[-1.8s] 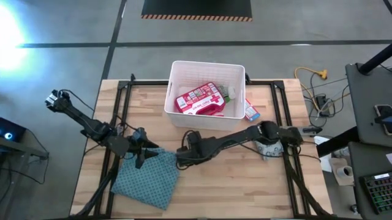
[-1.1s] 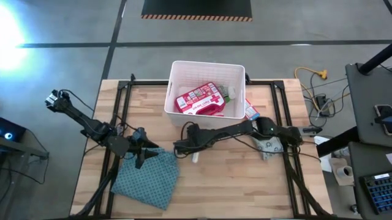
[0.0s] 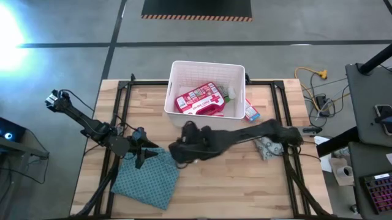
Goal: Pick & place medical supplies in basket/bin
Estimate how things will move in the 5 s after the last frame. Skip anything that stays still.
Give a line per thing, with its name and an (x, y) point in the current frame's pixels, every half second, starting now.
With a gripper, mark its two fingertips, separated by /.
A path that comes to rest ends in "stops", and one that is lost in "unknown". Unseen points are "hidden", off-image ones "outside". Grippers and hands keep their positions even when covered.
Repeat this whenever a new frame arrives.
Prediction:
white gauze roll: (196, 155) (196, 155) (196, 155) hidden hidden hidden hidden hidden (200, 145) (200, 124) (200, 103)
robot's left gripper: (158, 147)/(159, 153) (159, 147)/(160, 153) (164, 147)/(166, 152) (184, 144)/(189, 149) (191, 152)/(195, 158) (194, 149)/(200, 151) (192, 154)/(198, 156) (187, 151)/(190, 153) (202, 145)/(204, 146) (209, 92)/(210, 93) (192, 79)/(197, 84)
robot's right gripper: (179, 136)/(187, 133) (197, 93)/(208, 90) (205, 105)/(218, 96) (219, 129)/(232, 122) (254, 159)/(266, 153) (268, 157)/(278, 150) (268, 156)/(278, 147) (266, 153)/(276, 146) (264, 151)/(275, 145) (259, 142)/(269, 138) (261, 133)/(272, 129)

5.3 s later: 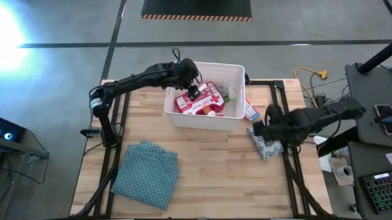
white plastic basket: (205, 95) (204, 94) (189, 94) (188, 95) (187, 95) (187, 95) (187, 95) (187, 95) (187, 95) (186, 95) (184, 97)
orange pill bottle with white cap: (209, 112) (208, 111) (197, 108) (196, 109) (195, 109) (195, 109) (195, 109) (195, 109) (195, 109) (194, 110) (191, 112)
white gauze roll: (200, 90) (187, 86) (174, 87) hidden hidden hidden hidden hidden hidden hidden (176, 86)
red, white and blue bandage box: (249, 110) (249, 110) (249, 110) (249, 110) (249, 110) (249, 110) (247, 110) (241, 113) (240, 113) stops
red first aid kit: (200, 101) (199, 100) (186, 99) (185, 99) (184, 100) (184, 100) (184, 100) (184, 100) (184, 100) (184, 100) (182, 102)
robot's left gripper: (189, 79)/(195, 87) (170, 77)/(177, 83) (160, 84)/(166, 90) (165, 77)/(171, 83) (174, 78)/(180, 84) (173, 78)/(179, 84) stops
robot's right gripper: (257, 125)/(269, 122) (249, 110)/(261, 111) (235, 109)/(246, 107) (243, 105)/(255, 105) (248, 102)/(259, 103) (255, 101)/(256, 101) (256, 107)/(256, 107) (247, 113)/(247, 113) (239, 98)/(239, 98) (243, 95)/(243, 95) (242, 104)/(243, 104)

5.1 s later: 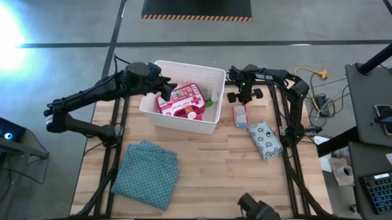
red, white and blue bandage box: (241, 116) (236, 129) (236, 129) (236, 129) (236, 129) (236, 129) (236, 129) (235, 127) (235, 125) (235, 126) (228, 199)
grey patterned pouch: (265, 140) (263, 145) (263, 145) (263, 145) (263, 145) (263, 145) (263, 145) (263, 145) (263, 145) (263, 145) (265, 159)
robot's left gripper: (171, 79)/(176, 84) (171, 79)/(177, 84) (178, 92)/(181, 99) (179, 123)/(176, 129) (184, 139)/(184, 139) (201, 129)/(201, 129) (201, 141)/(201, 141) (193, 146)/(193, 146) (188, 147)/(188, 147) (186, 146)/(186, 146) (187, 142)/(187, 142)
robot's right gripper: (242, 106)/(243, 106) (249, 117)/(249, 117) (247, 116)/(247, 116) (247, 128)/(247, 128) (245, 125)/(246, 125) (242, 125)/(242, 124) (240, 119)/(241, 119) (239, 115)/(239, 115) (240, 110)/(240, 110) (232, 118)/(232, 118) (242, 121)/(242, 121)

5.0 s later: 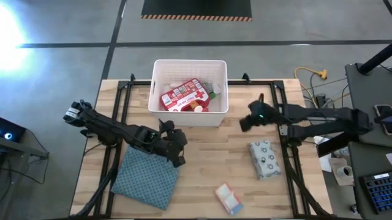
red, white and blue bandage box: (228, 199) (228, 201) (227, 204) (225, 202) (220, 192) (212, 171) (211, 172) (211, 172) (206, 171) (202, 166) (203, 166)
robot's left gripper: (187, 142)/(187, 142) (192, 161)/(192, 162) (183, 184)/(182, 188) (181, 194)/(181, 199) (178, 197)/(178, 202) (185, 179)/(186, 183) (191, 176)/(194, 178) (200, 179)/(203, 181) (197, 174)/(200, 176) stops
robot's right gripper: (242, 121)/(242, 121) (247, 159)/(247, 156) (242, 190)/(244, 182) (226, 201)/(231, 193) (215, 182)/(222, 176) (211, 170)/(218, 163) (216, 170)/(222, 167) (215, 172)/(221, 169) (208, 176)/(212, 173) (204, 177)/(209, 172) (209, 165)/(215, 159)

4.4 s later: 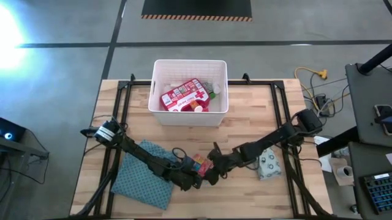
robot's right gripper: (203, 178)/(207, 173) (207, 168)/(212, 162) (211, 165)/(216, 160) (207, 171)/(211, 166) (203, 172)/(207, 167) (201, 172)/(204, 168) (204, 171)/(208, 165) (202, 172)/(206, 167) (202, 174)/(207, 168) (200, 169)/(205, 163) (198, 165)/(204, 159)

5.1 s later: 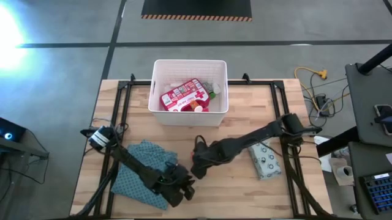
red, white and blue bandage box: hidden hidden (202, 163) (200, 163) (197, 166) (194, 165) (190, 164) (190, 164) (191, 165) (193, 164) (195, 164)
robot's left gripper: (192, 178)/(195, 181) (191, 179)/(194, 182) (194, 174)/(197, 177) (195, 172)/(198, 174) (194, 172)/(197, 174) (195, 170)/(197, 173) (193, 172)/(196, 174) (193, 171)/(196, 174) (198, 173)/(200, 176) (198, 171)/(200, 174) (196, 177)/(198, 180)
robot's right gripper: (198, 165)/(204, 158) (195, 167)/(200, 160) (204, 164)/(209, 157) (205, 169)/(208, 163) (195, 170)/(198, 164) (197, 171)/(200, 164) (195, 167)/(199, 160) (195, 166)/(198, 159) (193, 168)/(197, 161) (196, 167)/(200, 160) (199, 158)/(202, 152)

